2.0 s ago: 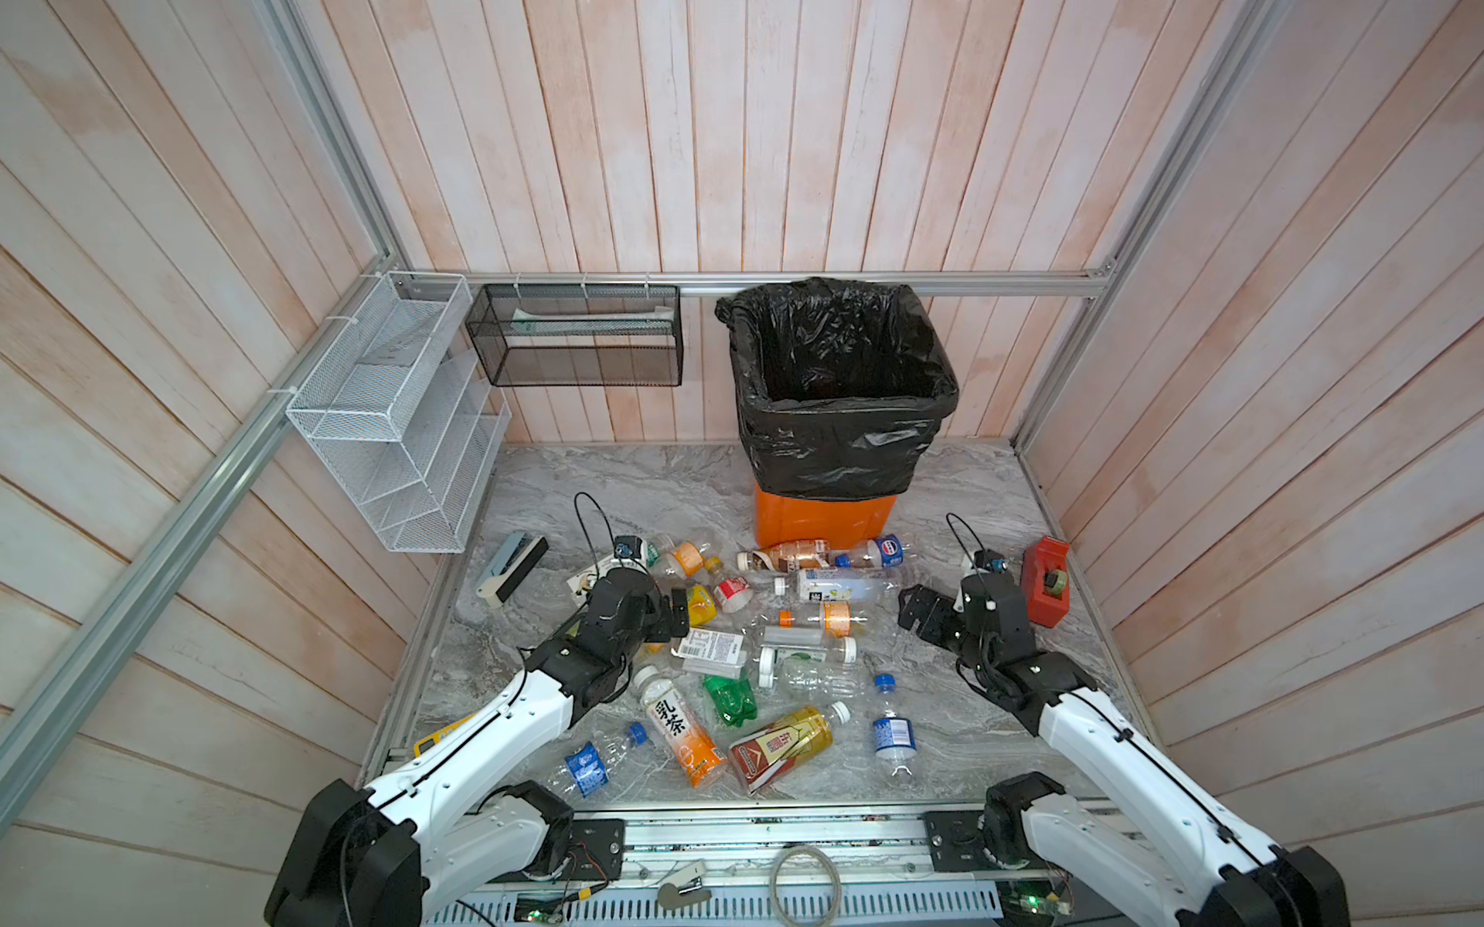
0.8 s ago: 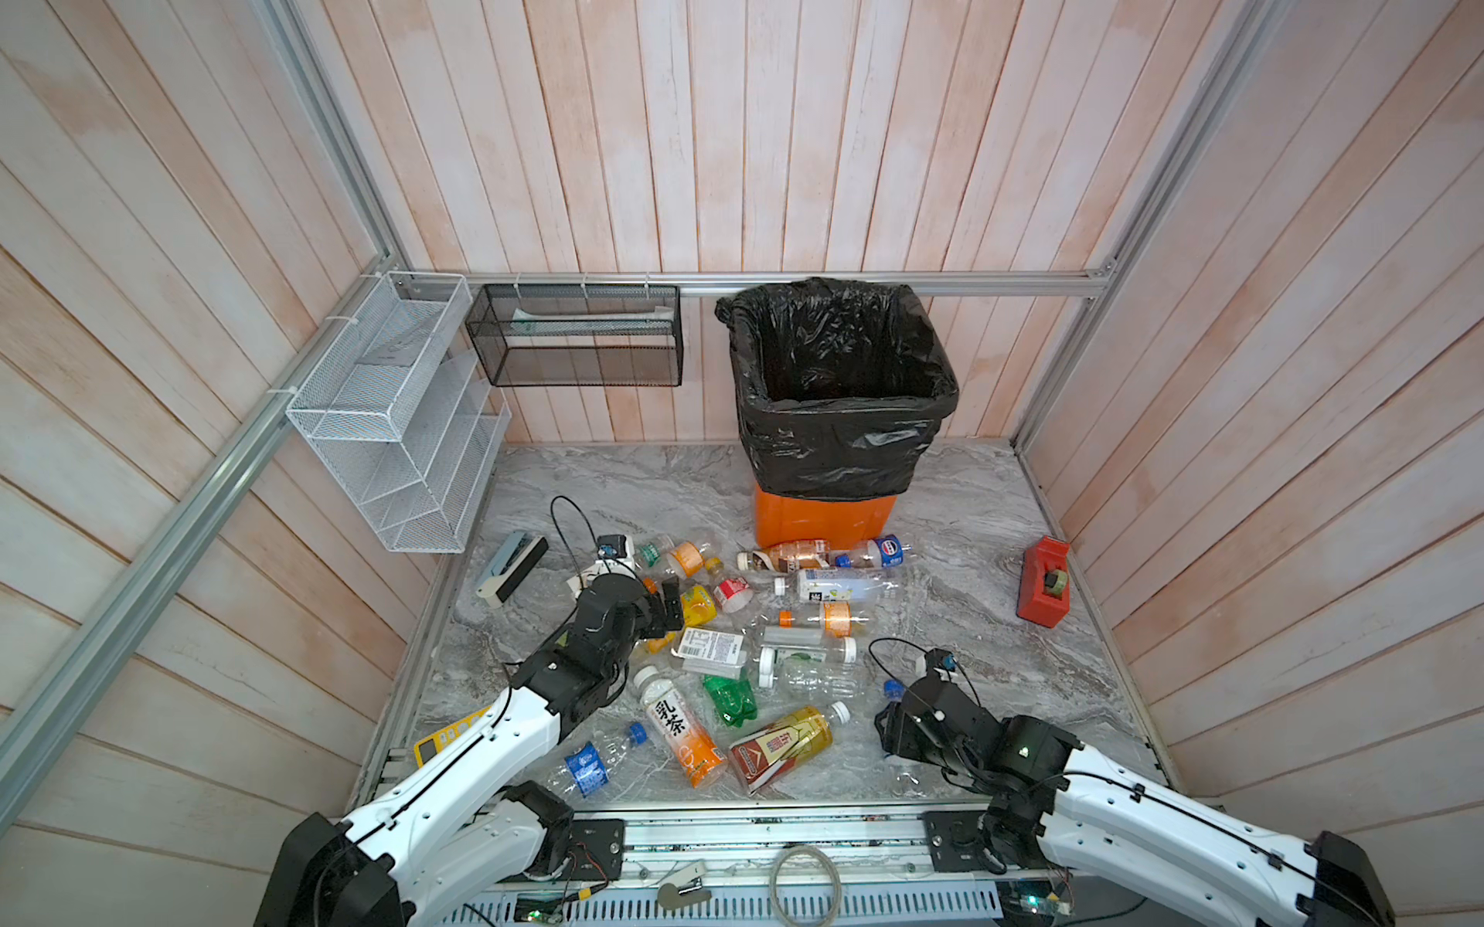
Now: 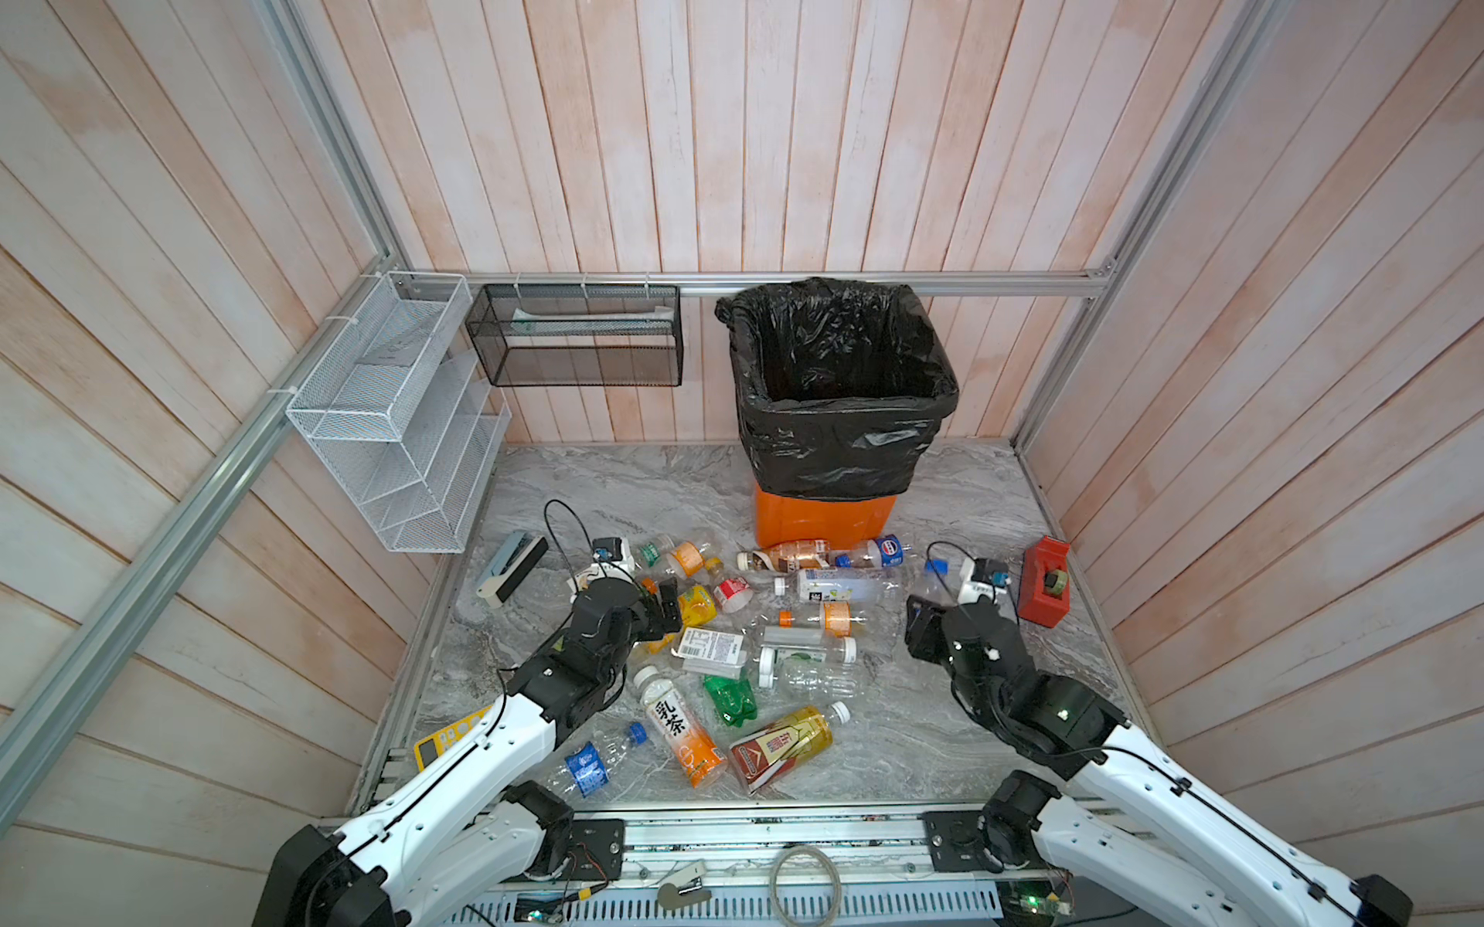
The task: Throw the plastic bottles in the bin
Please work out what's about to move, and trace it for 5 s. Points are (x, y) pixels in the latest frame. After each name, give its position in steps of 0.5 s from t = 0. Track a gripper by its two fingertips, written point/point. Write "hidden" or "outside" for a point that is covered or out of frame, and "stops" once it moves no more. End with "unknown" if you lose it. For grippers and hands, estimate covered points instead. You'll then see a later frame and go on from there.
small blue-capped water bottle: (941, 605) (1009, 389) (860, 359) hidden hidden hidden hidden hidden hidden hidden hidden
left gripper: (670, 577)/(679, 619) (668, 582)/(677, 623) (665, 586)/(675, 628) (661, 586)/(670, 628) (663, 590)/(672, 629) (681, 594)/(686, 634) (672, 587)/(680, 626) (649, 578)/(662, 616) (627, 572)/(644, 610) (611, 579)/(630, 619) (608, 579)/(626, 621)
right gripper: (911, 600)/(955, 605) (986, 380)/(1029, 403) (874, 301)/(907, 329) (930, 304)/(918, 364) (931, 438)/(929, 488) (894, 515)/(897, 559) (825, 564)/(844, 608) (733, 622)/(759, 664) (658, 695)/(688, 722) (657, 725)/(697, 716) (660, 728)/(703, 712)

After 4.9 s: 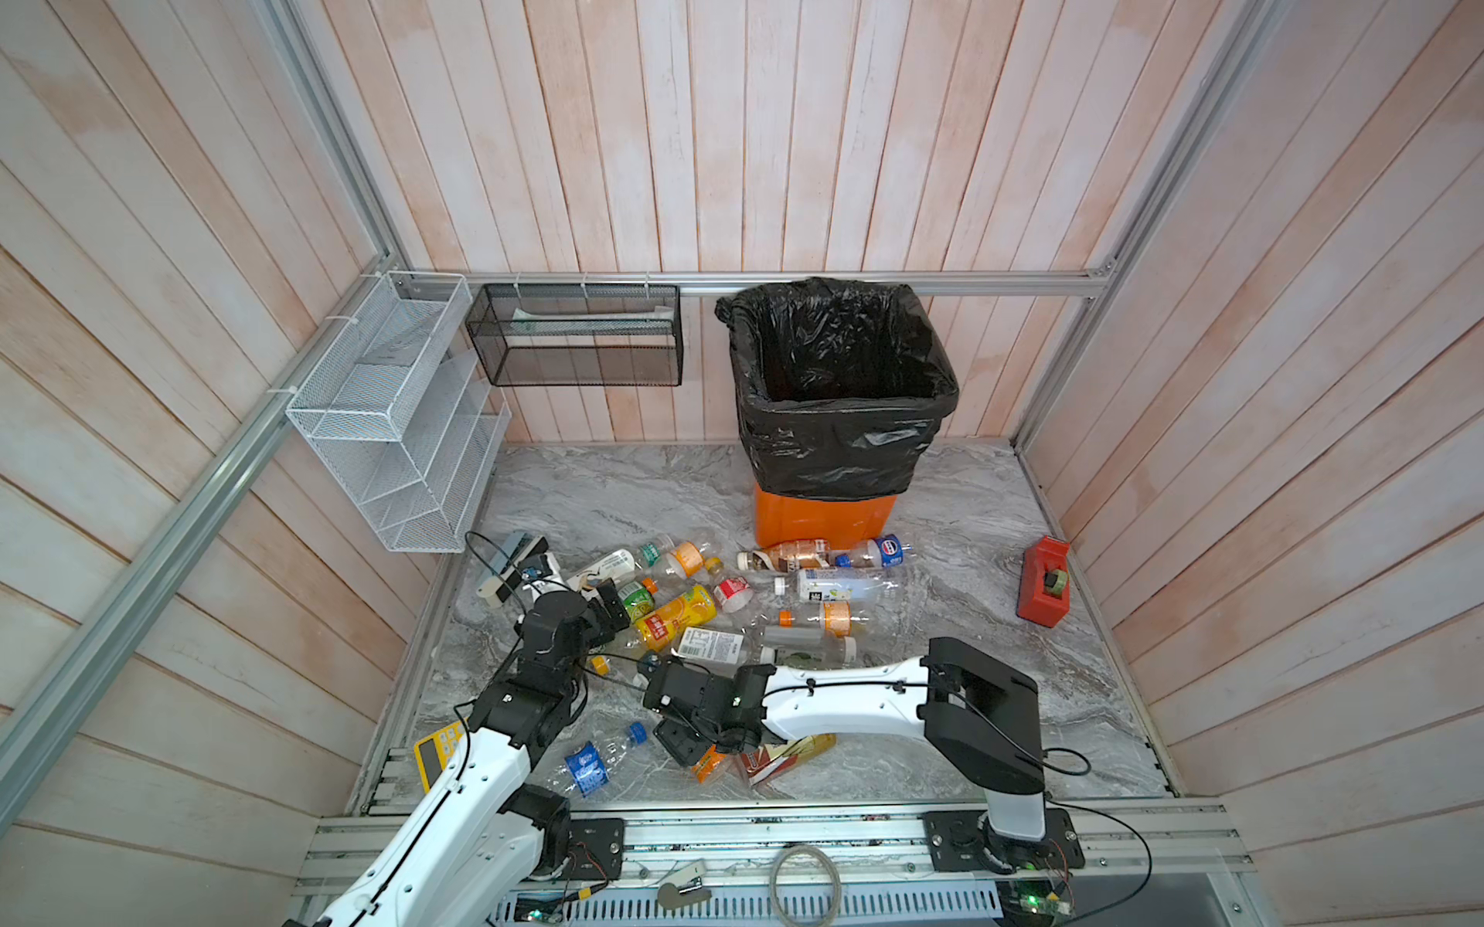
white and orange milk tea bottle: (684, 725) (684, 702) (712, 651) (827, 515) (896, 346) hidden hidden hidden hidden hidden hidden
gold and red tea bottle: (788, 742) (788, 742) (788, 742) (788, 742) (788, 742) (788, 742) (788, 742) (788, 742) (789, 742) (793, 746) (814, 697)
left gripper: (608, 579)/(626, 621) (608, 579)/(626, 621) (613, 579)/(629, 621) (659, 593)/(668, 638) (735, 622)/(731, 668) (781, 652)/(768, 697) (792, 677)/(784, 722) (794, 701)/(799, 747) (795, 722)/(811, 768) (793, 728)/(809, 774) (798, 685)/(819, 731)
right gripper: (658, 732)/(703, 716) (664, 710)/(707, 694) (695, 664)/(741, 647) (803, 528)/(857, 529) (871, 355)/(923, 368) (903, 305)/(924, 341) (926, 356)/(925, 407) (942, 416)/(937, 467) (957, 467)/(947, 517) (965, 482)/(951, 531) (976, 496)/(959, 545)

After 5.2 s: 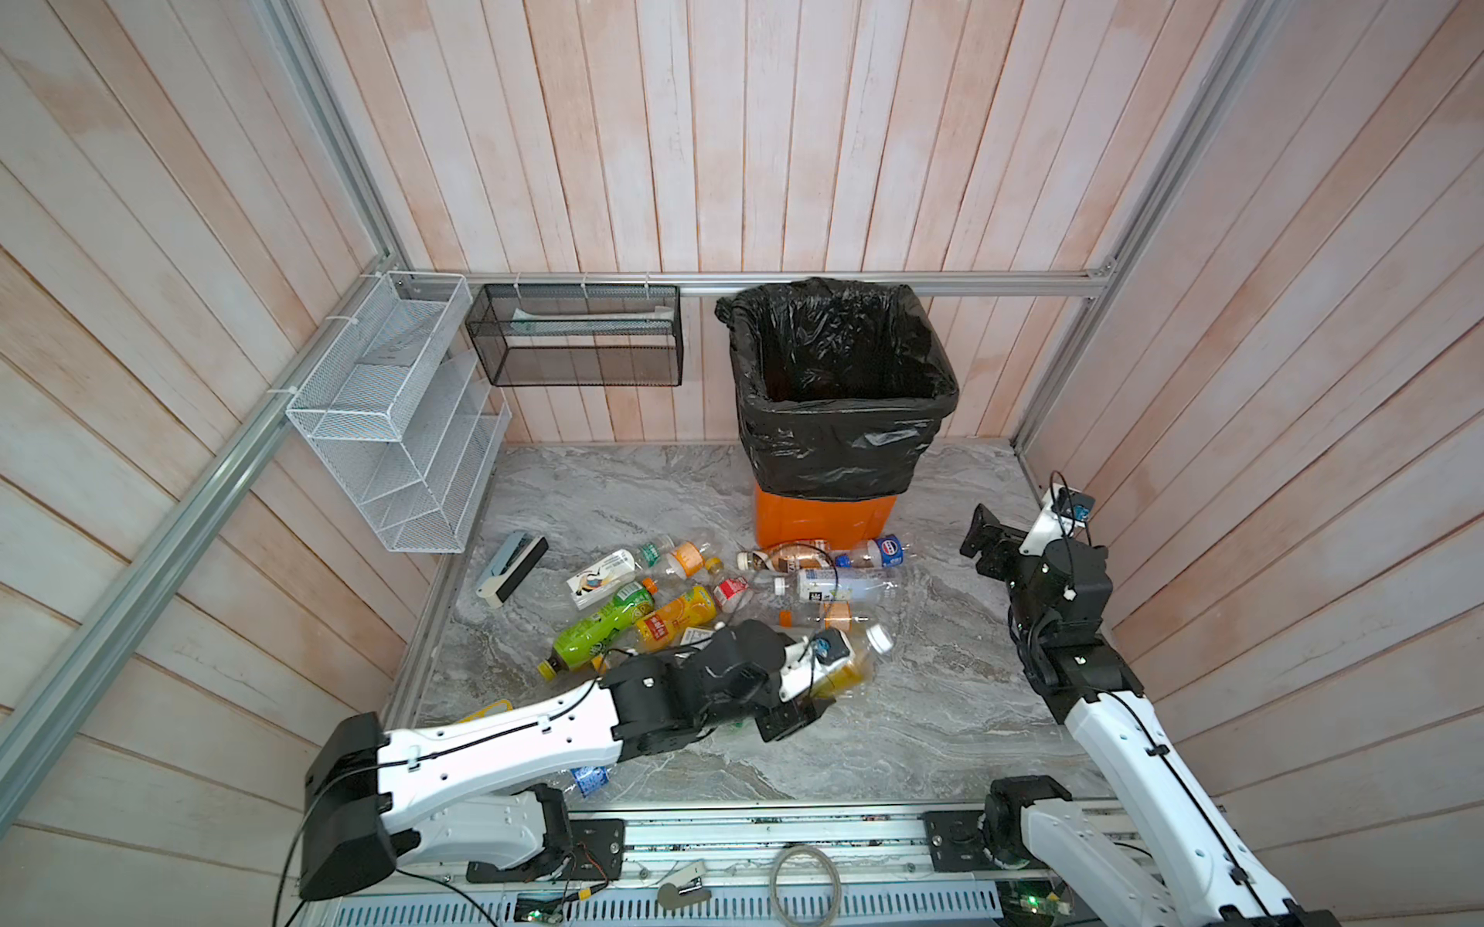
gold and red tea bottle: (823, 674) (773, 462) (802, 306) hidden hidden hidden hidden hidden hidden hidden hidden
clear bottle with blue label: (594, 762) (594, 762) (594, 762) (594, 762) (594, 762) (594, 762) (594, 762) (594, 762) (601, 759) (608, 756) (669, 698)
left gripper: (800, 665)/(823, 711) (748, 464)/(801, 487) (781, 319)/(837, 307) (779, 374)/(826, 349) (709, 450)/(737, 450) (628, 489)/(636, 546) (586, 518)/(603, 571) (548, 545)/(573, 593) (552, 551)/(577, 595) (557, 557)/(581, 597) (570, 550)/(589, 593)
right gripper: (981, 503)/(962, 552) (975, 513)/(959, 562) (961, 517)/(950, 567) (956, 524)/(948, 575) (875, 553)/(887, 602) (753, 593)/(790, 637) (678, 659)/(705, 702) (608, 721)/(626, 763) (612, 726)/(629, 771) (615, 731)/(632, 778) (674, 696)/(695, 713)

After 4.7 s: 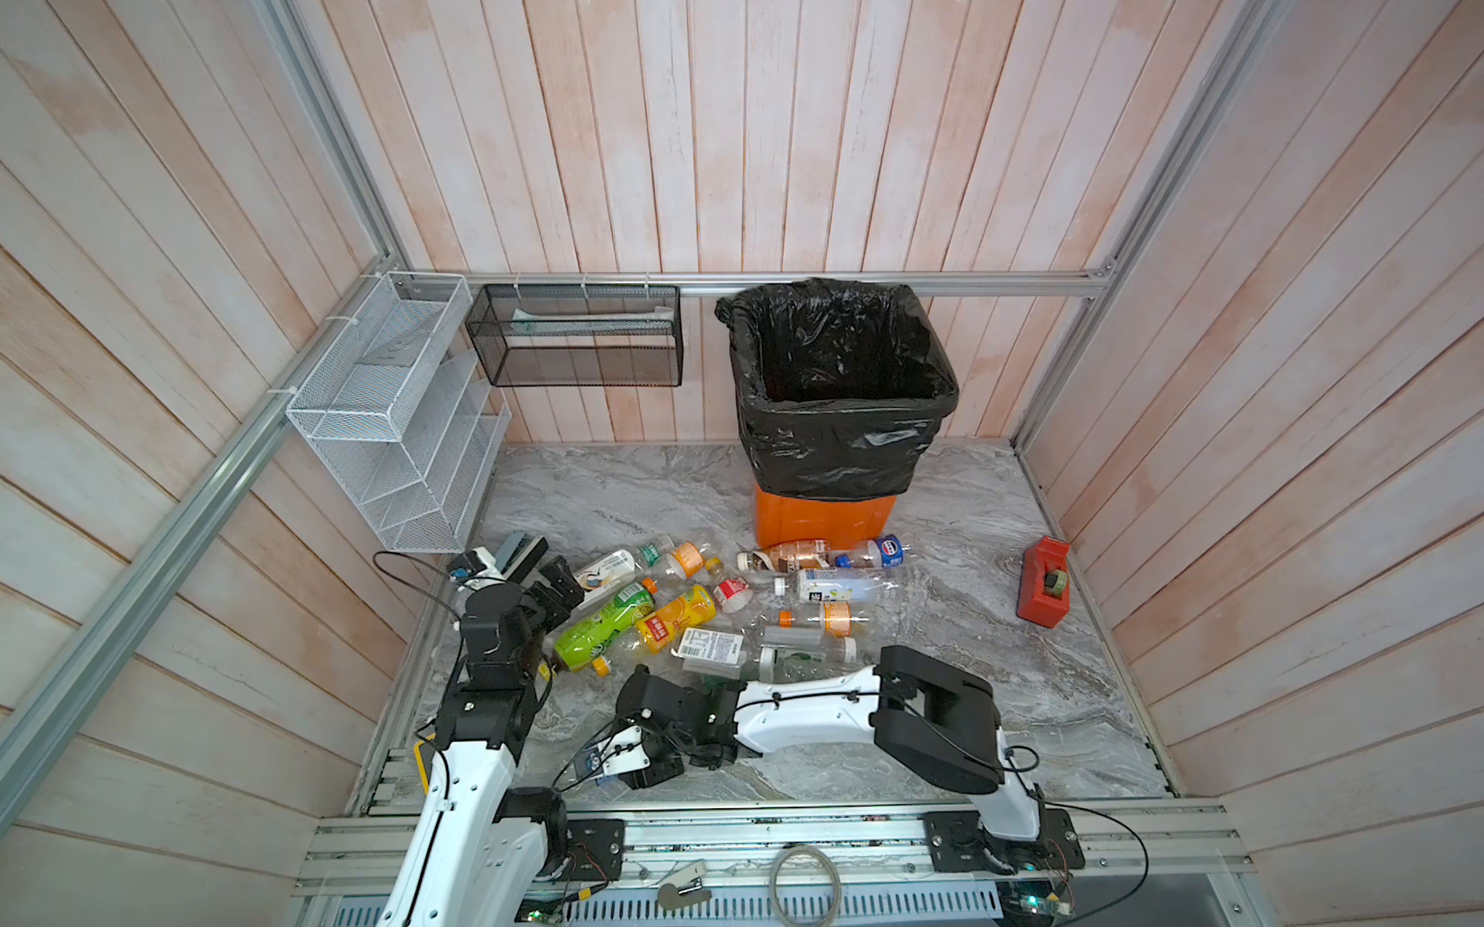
clear bottle with blue label: (610, 756) (699, 669) (800, 553) (912, 321) hidden hidden hidden hidden hidden hidden hidden
left gripper: (559, 559)/(582, 598) (576, 546)/(592, 590) (608, 541)/(618, 590) (697, 570)/(699, 618) (728, 586)/(723, 635) (770, 613)/(757, 658) (811, 651)/(813, 695) (836, 678)/(849, 723) (838, 687)/(849, 731) (839, 688)/(852, 731) (843, 667)/(864, 708)
right gripper: (617, 732)/(633, 781) (703, 678)/(726, 679) (796, 586)/(828, 557) (887, 348)/(936, 353) (891, 310)/(900, 359) (935, 398)/(924, 454) (957, 471)/(940, 523) (963, 517)/(944, 565) (960, 531)/(941, 578) stops

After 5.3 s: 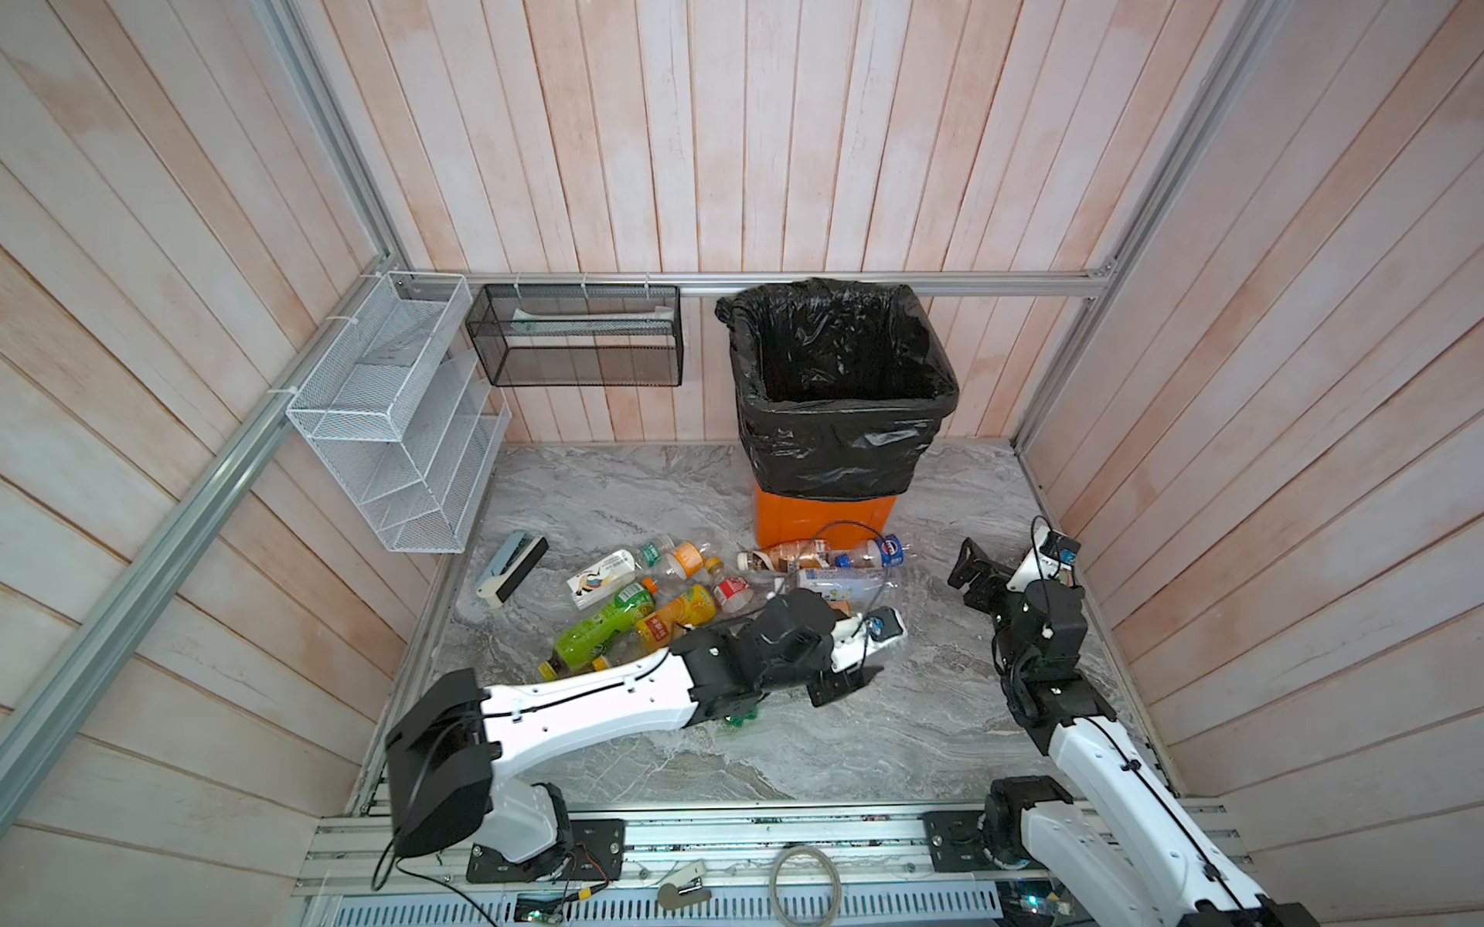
clear unlabelled bottle: (851, 642) (816, 457) (814, 378) hidden hidden hidden hidden hidden hidden hidden hidden
square bottle with white label: hidden (716, 651) (716, 651) (716, 651) (716, 651) (716, 651) (716, 651) (716, 651) (716, 651) (717, 646) (745, 612)
left gripper: (849, 635)/(879, 674) (784, 452)/(835, 491) (819, 304)/(876, 297) (790, 372)/(837, 345) (740, 462)/(765, 453) (692, 499)/(692, 554) (638, 533)/(646, 588) (620, 555)/(633, 606) stops
right gripper: (967, 538)/(948, 584) (969, 535)/(951, 582) (953, 533)/(941, 582) (949, 538)/(940, 587) (917, 543)/(918, 592) (831, 563)/(850, 608) (742, 609)/(773, 643) (716, 640)/(744, 668) (726, 630)/(719, 672) (731, 630)/(721, 672) (762, 596)/(746, 639)

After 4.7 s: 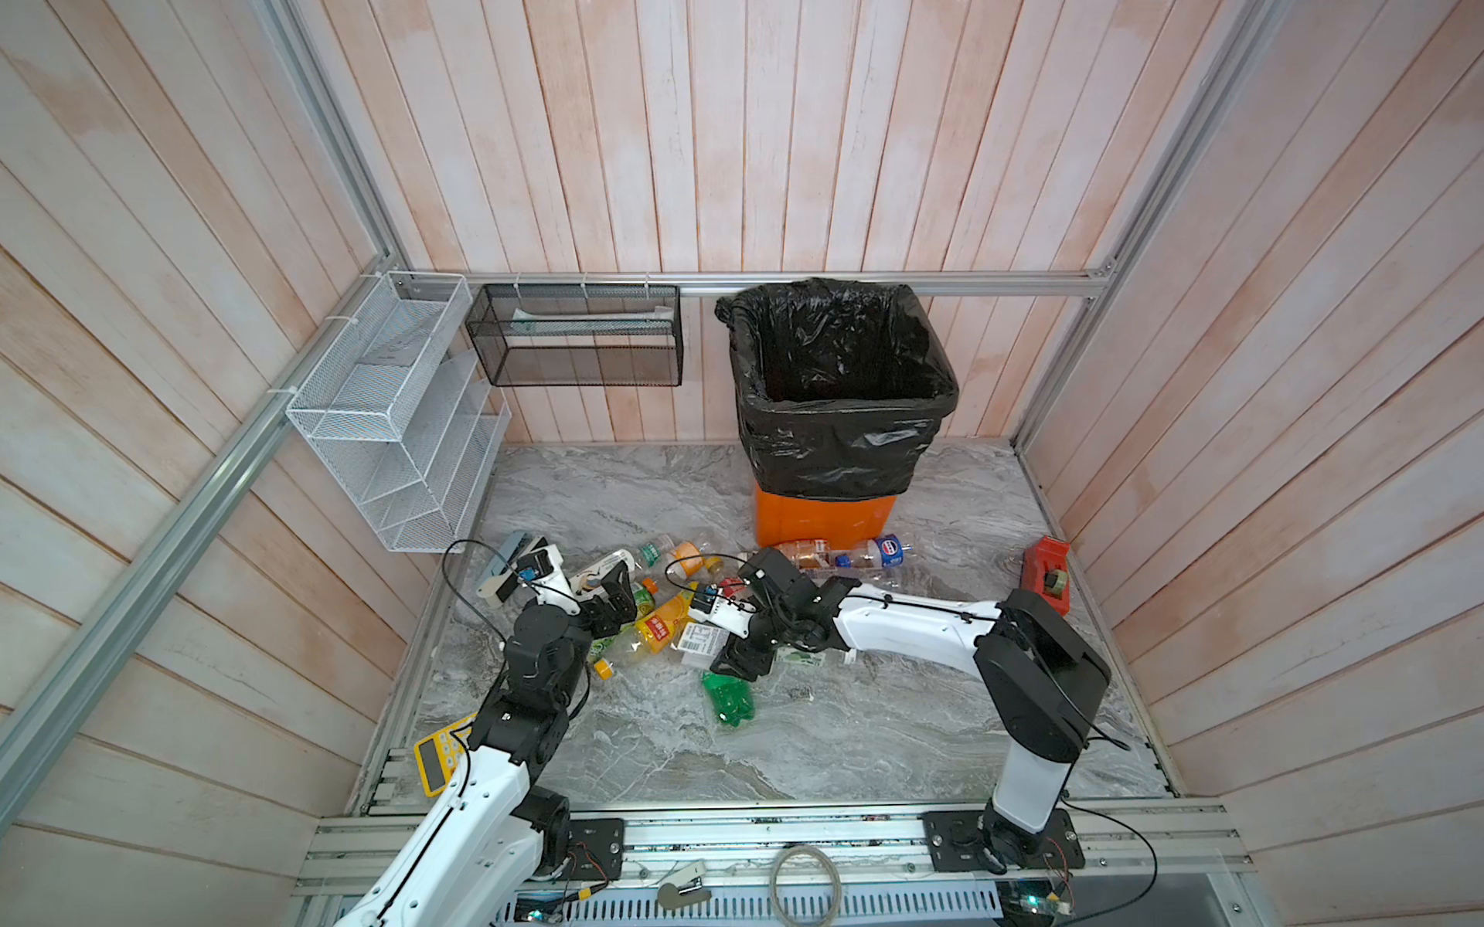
square bottle with white label: (719, 644) (763, 591) (847, 400) (897, 285) hidden hidden hidden hidden hidden hidden hidden
dark green soda bottle: (728, 686) (726, 679) (726, 679) (726, 679) (726, 679) (726, 679) (726, 679) (726, 679) (726, 679) (726, 678) (730, 632)
left gripper: (621, 561)/(635, 612) (626, 563)/(638, 612) (646, 575)/(654, 623) (663, 584)/(668, 633) (690, 604)/(693, 653) (716, 643)/(738, 676) (728, 660)/(771, 678) (730, 662)/(781, 673) (728, 664)/(777, 673) (722, 664)/(770, 670) (713, 630)/(763, 633)
right gripper: (733, 630)/(723, 670) (781, 572)/(761, 619) (867, 407)/(830, 425) (912, 319)/(868, 323) (916, 346)/(900, 388) (931, 401)/(924, 461) (928, 453)/(920, 508) (924, 472)/(917, 527) (927, 479)/(920, 533) (929, 483)/(922, 537) (940, 498)/(930, 550)

